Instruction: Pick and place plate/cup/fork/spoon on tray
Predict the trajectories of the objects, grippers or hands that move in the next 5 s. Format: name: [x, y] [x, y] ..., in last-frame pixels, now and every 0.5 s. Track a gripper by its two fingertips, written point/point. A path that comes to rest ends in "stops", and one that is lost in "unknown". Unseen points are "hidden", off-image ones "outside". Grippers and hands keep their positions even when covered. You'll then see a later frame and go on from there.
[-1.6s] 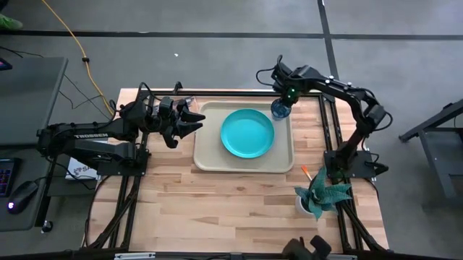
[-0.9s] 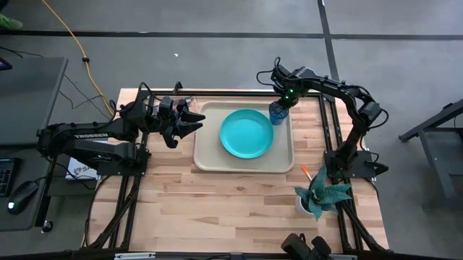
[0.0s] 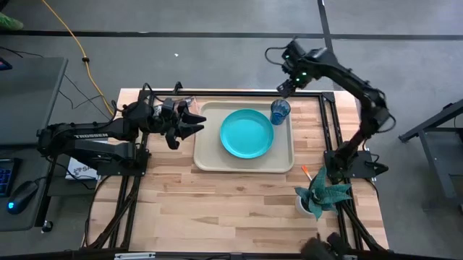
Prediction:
beige tray: [244, 136] [244, 136] [244, 136] [244, 136] [244, 136] [244, 136] [244, 136] [245, 136] [246, 136] [247, 136] [254, 136]
robot's left gripper: [206, 120]/[204, 126] [206, 116]/[205, 123] [205, 112]/[205, 119] [205, 112]/[205, 119] [187, 128]/[191, 131] [189, 145]/[190, 145] [194, 147]/[194, 147] [198, 145]/[198, 145] [194, 141]/[194, 141] [196, 144]/[196, 144] [204, 145]/[204, 145]
robot's right gripper: [287, 92]/[294, 86] [287, 98]/[293, 94] [275, 107]/[278, 100] [273, 112]/[276, 105] stops

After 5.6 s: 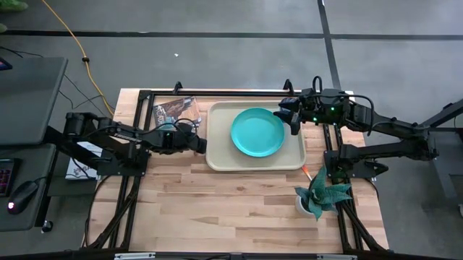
pink-handled fork: [196, 137] [196, 137] [196, 137] [195, 138] [194, 138] [193, 138] [193, 135] [192, 135] [192, 135] [197, 135] [210, 136]
robot's left gripper: [197, 139]/[198, 139] [192, 132]/[199, 133] [191, 133]/[200, 134] [192, 134]/[195, 134] [195, 128]/[195, 128] [196, 132]/[198, 132] [194, 131]/[201, 134] [193, 126]/[200, 129] [193, 131]/[199, 134] [195, 133]/[195, 133] [208, 123]/[208, 123]

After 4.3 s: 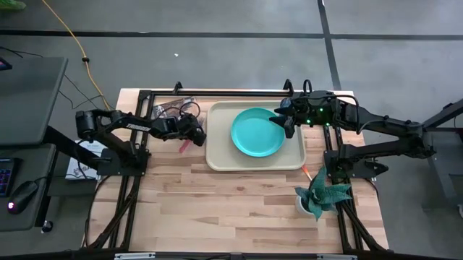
pink-handled fork: [192, 135] [205, 135] [218, 136] [224, 139] [225, 140] stops
robot's left gripper: [195, 134]/[195, 134] [196, 124]/[196, 124] [220, 130]/[220, 130] [224, 132]/[224, 132] [226, 131]/[226, 131] [224, 134]/[224, 134] [227, 133]/[228, 132] [225, 132]/[228, 131] [208, 102]/[212, 103] [198, 115]/[199, 118] [190, 115]/[191, 118]
robot's right gripper: [270, 118]/[274, 111] [270, 118]/[274, 111] [270, 117]/[274, 112] [271, 119]/[275, 113] [271, 119]/[275, 113] [271, 117]/[276, 112] [271, 117]/[276, 111] [271, 117]/[276, 111] [271, 116]/[275, 111] [293, 129]/[299, 126] [311, 143]/[311, 143]

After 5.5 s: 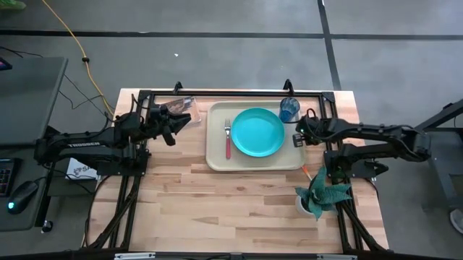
beige tray: [256, 136] [256, 136] [250, 136] [244, 136] [239, 136] stops
turquoise plate: [258, 132] [258, 132] [252, 132] [246, 133] [242, 133] stops
blue cup: [289, 110] [289, 110] [284, 111] [279, 112] [275, 113] stops
pink-handled fork: [228, 139] [228, 139] [222, 138] [216, 137] [211, 136] stops
robot's right gripper: [306, 139]/[306, 139] [304, 136]/[304, 136] [291, 140]/[291, 140] [299, 151]/[299, 151] [304, 173]/[307, 171] [299, 171]/[307, 167] [300, 171]/[308, 168] [307, 167]/[307, 167] [301, 160]/[301, 160] [306, 173]/[312, 172] [309, 177]/[317, 178]

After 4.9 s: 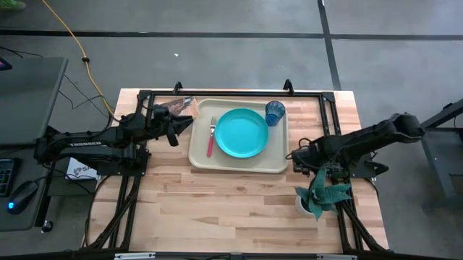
orange-handled spoon: hidden hidden hidden hidden hidden [309, 157] [277, 129] [245, 128] [240, 128] [232, 124] [217, 108]
robot's left gripper: [192, 118]/[193, 120] [193, 119]/[194, 121] [193, 119]/[194, 121] [193, 119]/[194, 121] [192, 116]/[193, 118] [191, 113]/[191, 115] [208, 115]/[209, 120] [236, 118]/[240, 123] [236, 119]/[239, 122] [228, 115]/[228, 115] [209, 98]/[209, 98]
robot's right gripper: [308, 177]/[316, 178] [311, 176]/[319, 177] [306, 171]/[312, 171] [300, 168]/[306, 169] [305, 168]/[306, 168] [305, 156]/[305, 156] [279, 136]/[279, 136] [246, 131]/[246, 131] [244, 135]/[244, 135] [244, 140]/[246, 137] [256, 144]/[262, 137]

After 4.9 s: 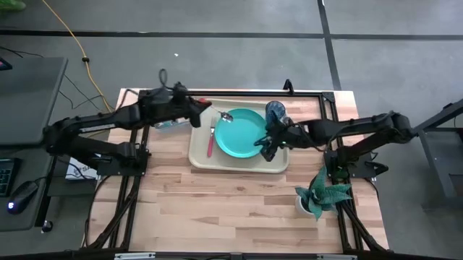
orange-handled spoon: [216, 110] [223, 102] [226, 102] [229, 103] [244, 106] [249, 131] [234, 154] [230, 156] [224, 149] [207, 138] [200, 136]
robot's left gripper: [211, 102]/[211, 102] [213, 99]/[213, 99] [222, 101]/[222, 101] [221, 100]/[221, 100] [227, 108]/[227, 109] [224, 126]/[224, 131] [236, 142]/[237, 148] [238, 146]/[239, 150] [234, 143]/[234, 143] [209, 131]/[209, 131] [201, 126]/[201, 126]
robot's right gripper: [260, 142]/[266, 135] [251, 117]/[253, 116] [249, 100]/[249, 99] [249, 99]/[249, 99] [261, 92]/[261, 92] [263, 114]/[263, 114] [236, 139]/[236, 139] [234, 138]/[234, 138] [238, 137]/[238, 135] [262, 125]/[266, 118] [263, 128]/[268, 122]

